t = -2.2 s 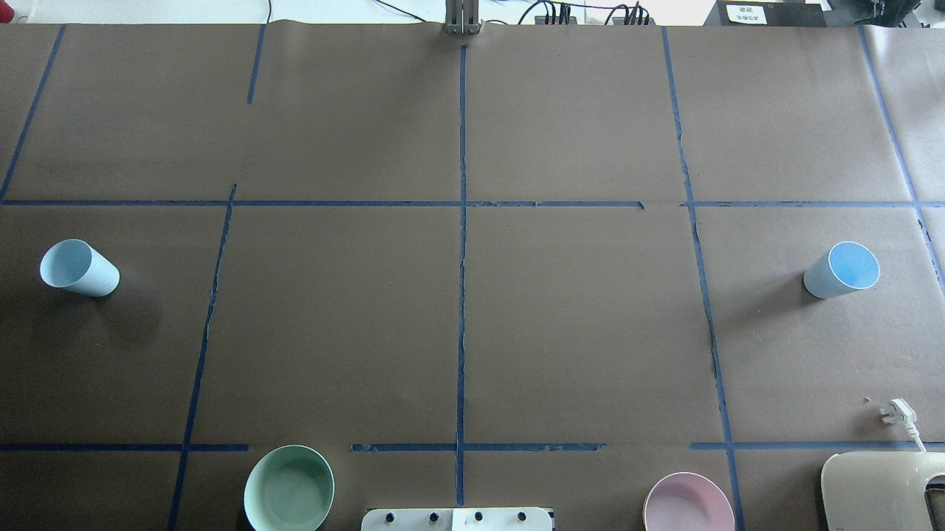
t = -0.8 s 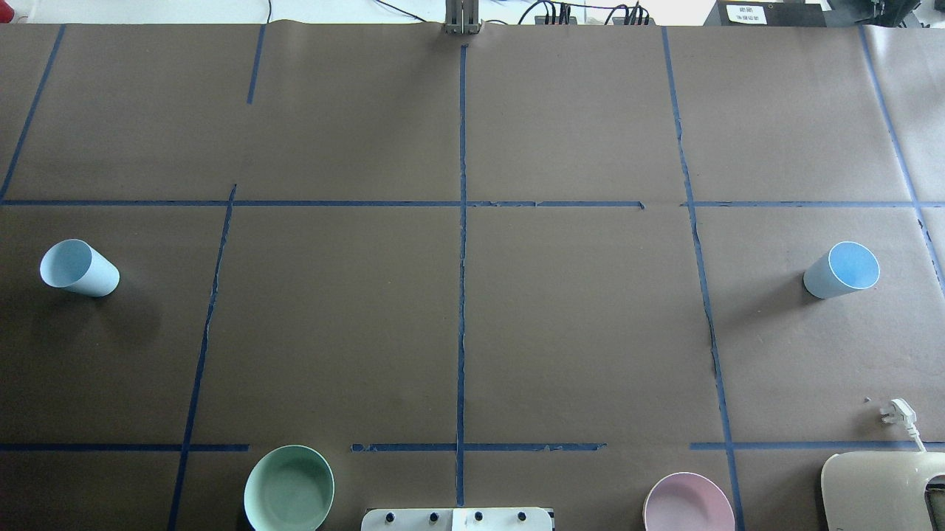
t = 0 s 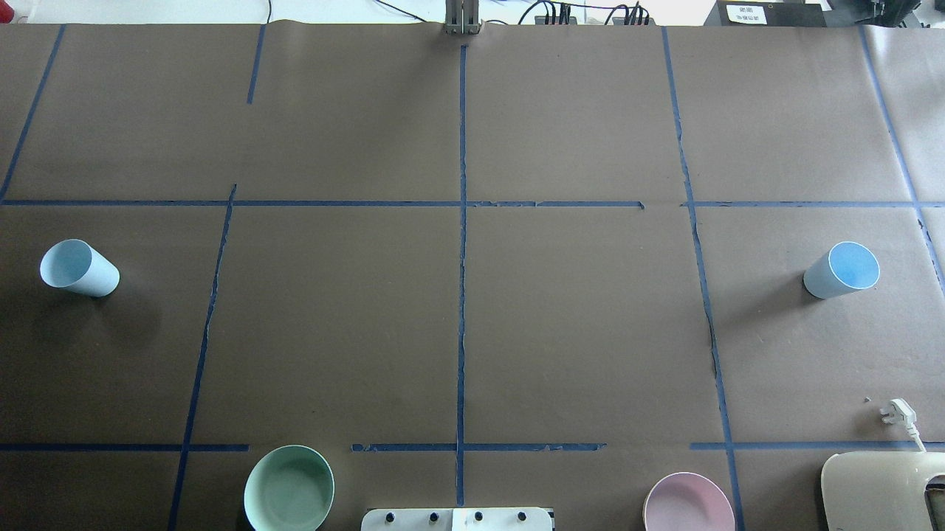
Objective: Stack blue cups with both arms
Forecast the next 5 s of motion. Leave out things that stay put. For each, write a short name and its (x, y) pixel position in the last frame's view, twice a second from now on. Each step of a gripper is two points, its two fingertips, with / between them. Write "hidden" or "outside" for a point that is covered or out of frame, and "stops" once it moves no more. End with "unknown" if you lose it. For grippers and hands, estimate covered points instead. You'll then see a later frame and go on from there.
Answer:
pale blue cup: (80, 268) (80, 268) (80, 268) (80, 268) (81, 270) (98, 260) (215, 238) (381, 249) (467, 266) (467, 275) (464, 277)
robot's left gripper: outside outside/(20, 267) outside/(52, 264) (21, 279)/(74, 277) (40, 284)/(79, 283) (76, 274)/(78, 274) (179, 237)/(181, 237) (383, 263)/(385, 263) (449, 279)/(450, 278) (447, 288)/(449, 287) (436, 291)/(446, 289)

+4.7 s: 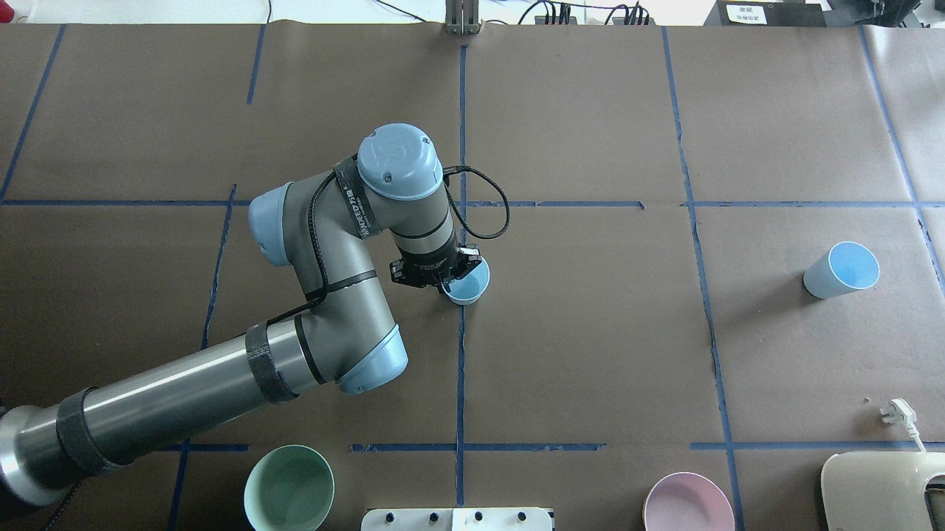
blue cup: (842, 270) (842, 270) (842, 270) (842, 270) (842, 270) (842, 270) (842, 270) (841, 270) (838, 269) (829, 262) (791, 223)
robot's left gripper: (443, 289)/(446, 289) (428, 292)/(455, 286) (412, 282)/(467, 269) (340, 265)/(402, 249) (228, 268)/(298, 257) (180, 273)/(253, 262) (173, 274)/(246, 262) (172, 274)/(245, 262) (171, 275)/(244, 263) (157, 282)/(231, 270) (104, 276)/(177, 275)
robot's right gripper: outside outside outside outside (943, 227)/outside (884, 253)/(935, 260) (851, 268)/(902, 275) (852, 274)/(897, 280) (859, 276)/(875, 278) (854, 265)/(856, 265) (810, 218)/(812, 218)

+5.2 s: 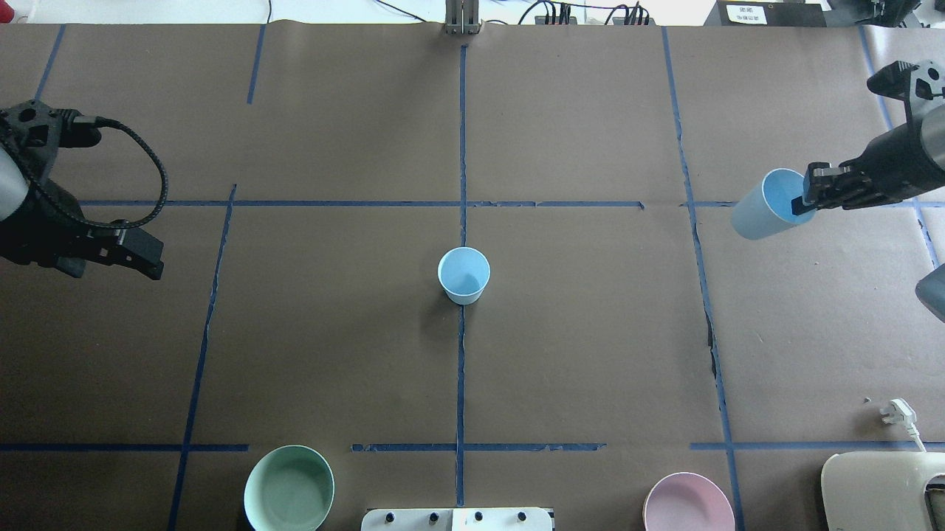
blue cup: (772, 205) (603, 207) (515, 237) (475, 257) (470, 268) stops
robot's left gripper: (58, 259)/(131, 264) outside/(40, 220) outside outside outside outside outside outside outside outside outside
robot's right gripper: (761, 199)/(763, 199) (602, 217)/(604, 218) (516, 252)/(518, 252) (493, 254)/(495, 254) (489, 255)/(493, 256) (470, 249)/(514, 256) (508, 209)/(572, 221) (666, 173)/(731, 170) (866, 162)/(927, 148) outside outside

